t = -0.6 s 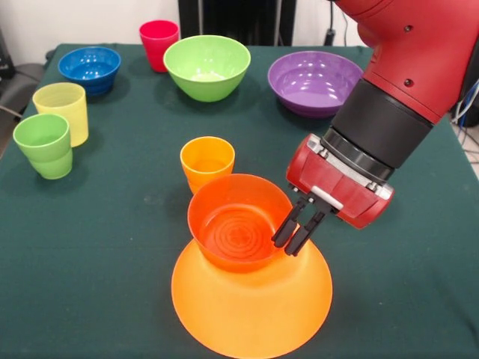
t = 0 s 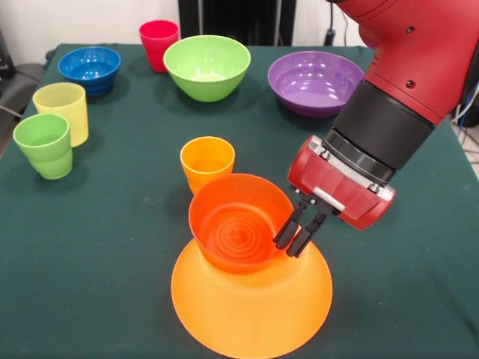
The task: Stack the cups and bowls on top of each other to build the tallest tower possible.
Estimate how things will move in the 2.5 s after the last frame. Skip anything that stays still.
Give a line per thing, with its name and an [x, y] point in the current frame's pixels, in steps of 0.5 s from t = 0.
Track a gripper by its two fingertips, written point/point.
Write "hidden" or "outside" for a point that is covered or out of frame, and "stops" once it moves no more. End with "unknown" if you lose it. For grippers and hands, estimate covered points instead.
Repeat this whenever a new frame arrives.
orange bowl: [242, 223] [242, 224] [243, 224] [248, 224] [253, 223] [254, 222]
gripper: [288, 252]/[288, 252] [289, 252]/[289, 252] [289, 252]/[289, 252] [291, 251]/[291, 251] [298, 247]/[298, 247] [301, 246]/[301, 246]

